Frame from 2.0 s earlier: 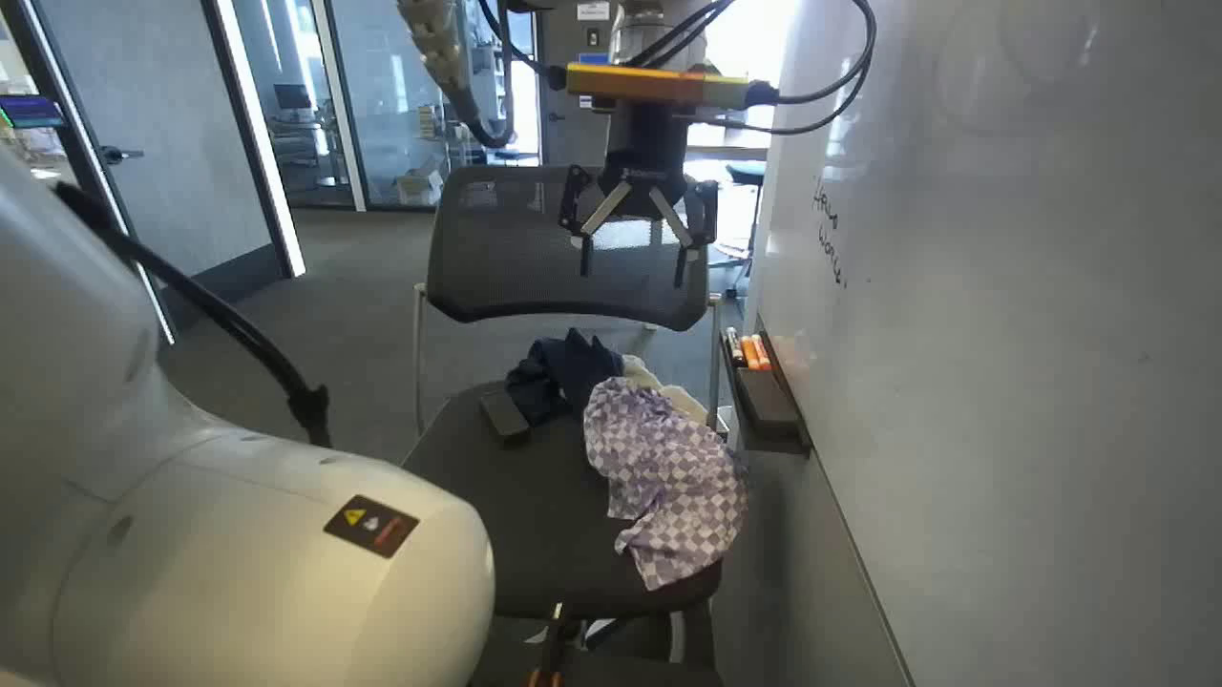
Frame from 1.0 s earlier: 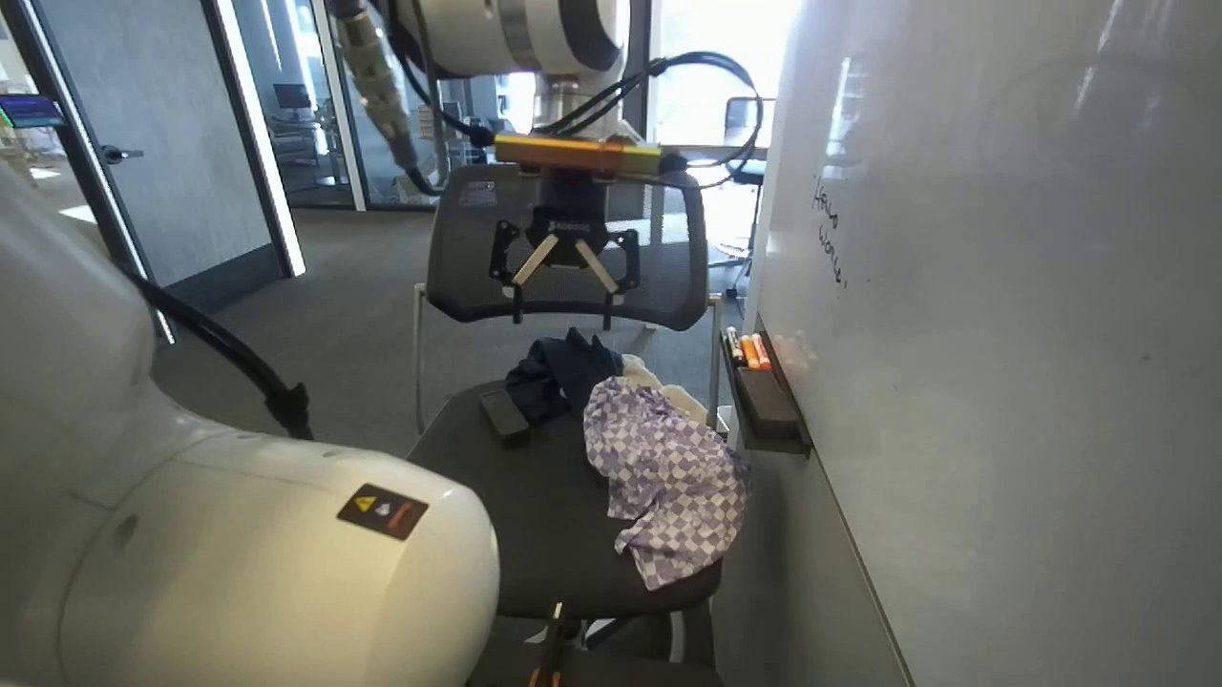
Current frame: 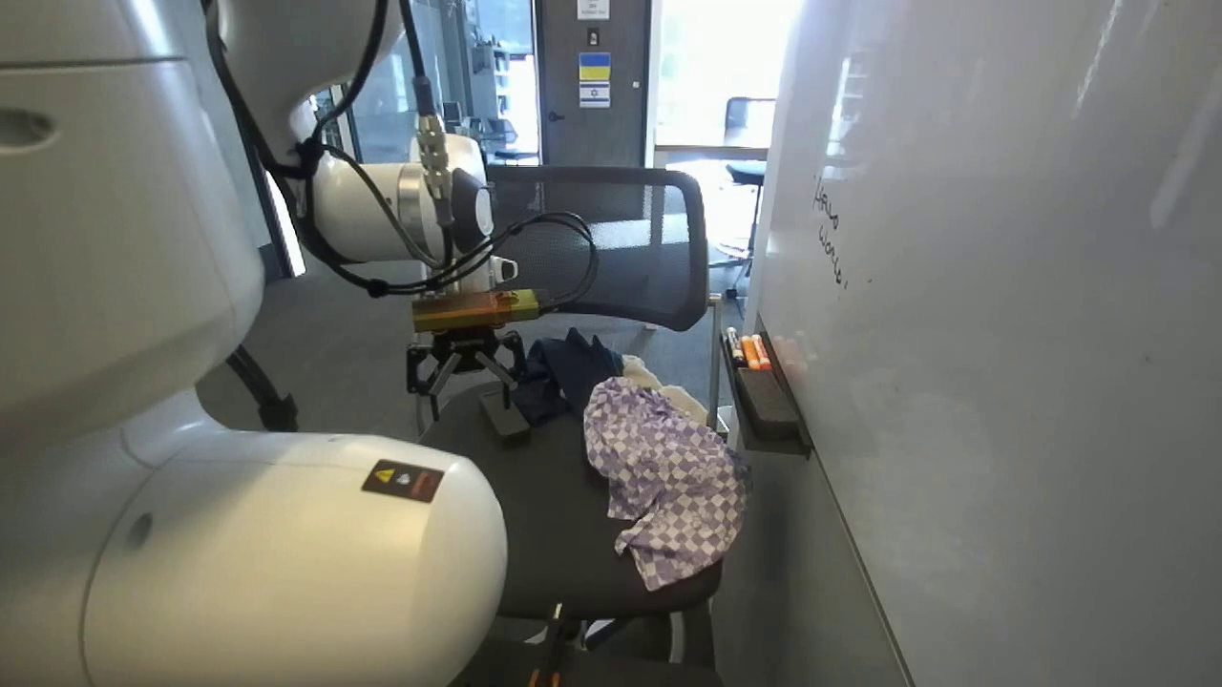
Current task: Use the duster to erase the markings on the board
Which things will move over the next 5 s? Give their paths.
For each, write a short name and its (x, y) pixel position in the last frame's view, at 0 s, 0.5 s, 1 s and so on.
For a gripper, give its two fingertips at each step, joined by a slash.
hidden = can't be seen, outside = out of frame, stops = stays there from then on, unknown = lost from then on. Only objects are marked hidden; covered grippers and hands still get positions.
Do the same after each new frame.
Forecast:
dark gray duster: (504, 416) (504, 416) (504, 416) (504, 416) (504, 416) (504, 416) (506, 416) (511, 416) (514, 410) (515, 375) (533, 355)
gripper: (507, 406)/(443, 418) (493, 396)/(435, 409) (494, 402)/(437, 414) (502, 402)/(451, 423) (512, 399)/(466, 424) (525, 410)/(482, 436) (532, 405)/(490, 432) (539, 406)/(498, 429) (527, 414)/(502, 428) (531, 380)/(504, 394) (550, 357)/(523, 372)

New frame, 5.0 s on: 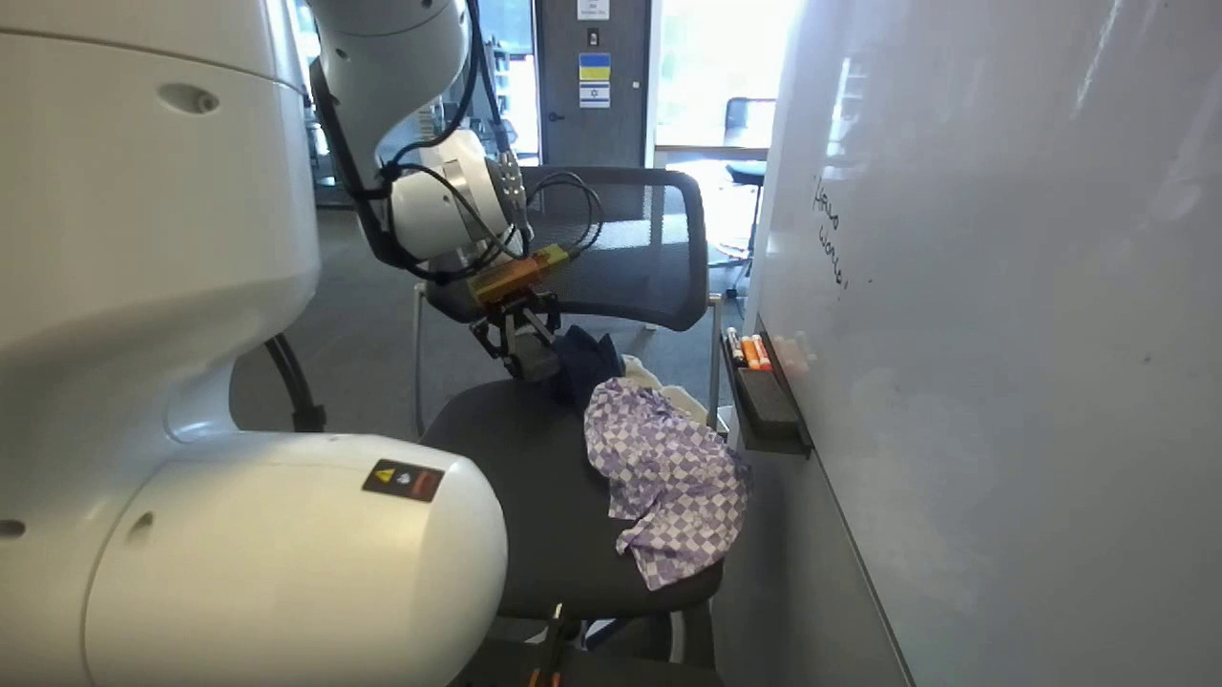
dark gray duster: (533, 355) (537, 419) (529, 474) (529, 475) (529, 475) (529, 475) (529, 475) (529, 475) (529, 471) (520, 418) (549, 323)
navy blue cloth: (577, 366) (570, 387) (562, 407) stops
gripper: (550, 357)/(523, 372) (561, 411)/(528, 422) (569, 441)/(511, 457) (571, 456)/(512, 468) (543, 456)/(486, 471) (561, 452)/(508, 470) (563, 459)/(509, 477) (557, 474)/(512, 489) (551, 478)/(519, 489) (542, 425)/(507, 434) (561, 316)/(527, 331)

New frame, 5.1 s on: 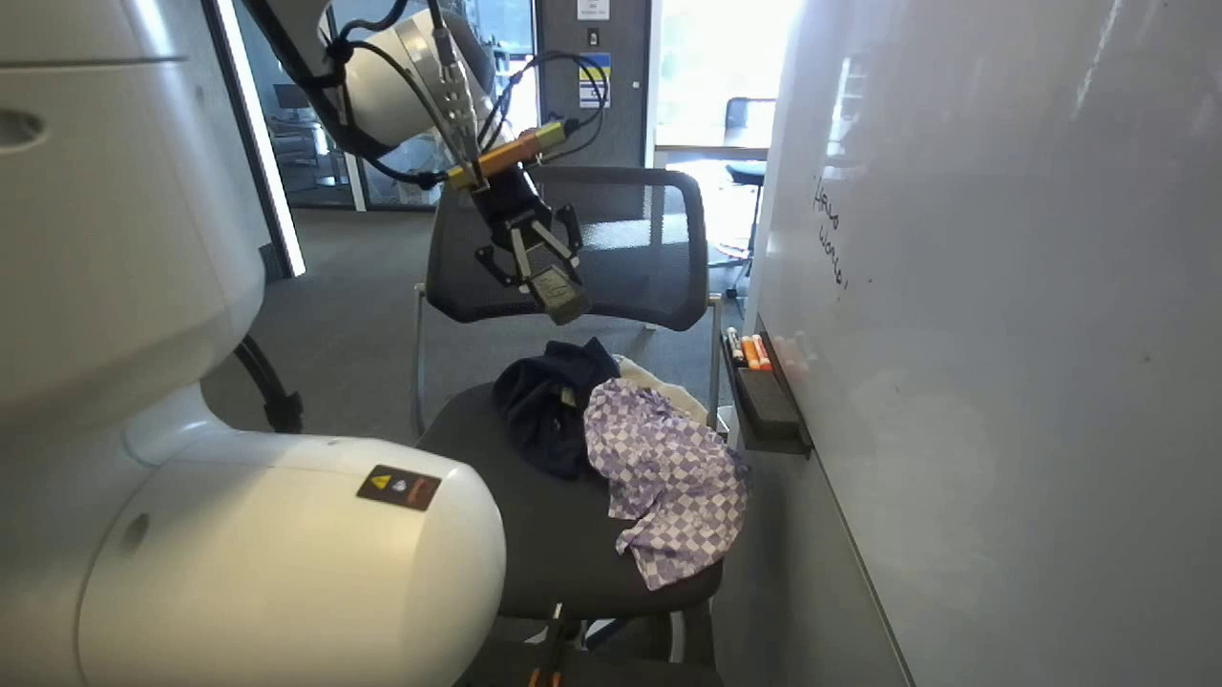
dark gray duster: (559, 296) (616, 249) (673, 203) (723, 170) (749, 190) (772, 193) (796, 193) (805, 203) (812, 219) (815, 233) (821, 250)
gripper: (578, 289)/(546, 307) (634, 203)/(611, 234) (692, 148)/(673, 186) (734, 148)/(717, 188) (759, 169)/(743, 209) (779, 173)/(764, 212) (811, 171)/(796, 211) (814, 172)/(800, 212) (822, 202)/(807, 240) (821, 217)/(810, 254) (825, 235)/(814, 272)

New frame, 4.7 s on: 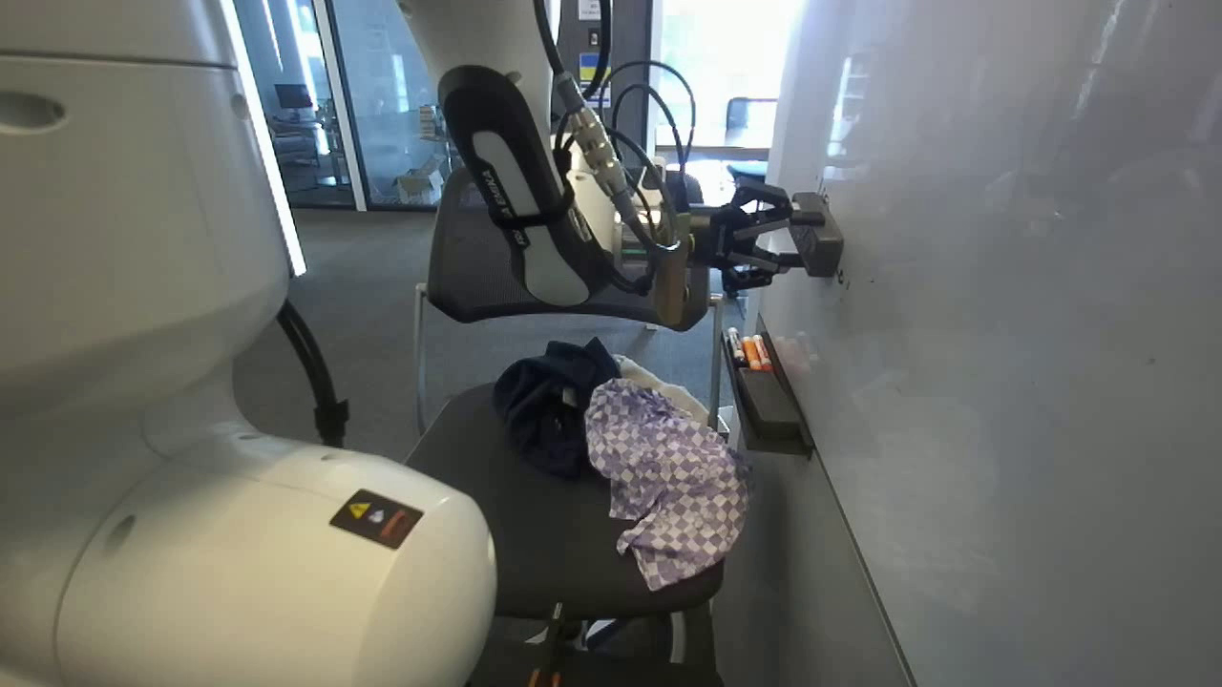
dark gray duster: (815, 235) (824, 258) (824, 261) (814, 220) (810, 196) (813, 191) (785, 253) (731, 315) (617, 324) (554, 362) (525, 418)
gripper: (820, 218)/(811, 255) (828, 245)/(817, 282) (830, 251)/(819, 286) (812, 207)/(803, 240) (811, 179)/(804, 211) (816, 179)/(809, 212) (815, 246)/(803, 279) (742, 301)/(721, 328) (624, 289)/(595, 310) (565, 386)/(531, 399) (525, 481)/(487, 489)

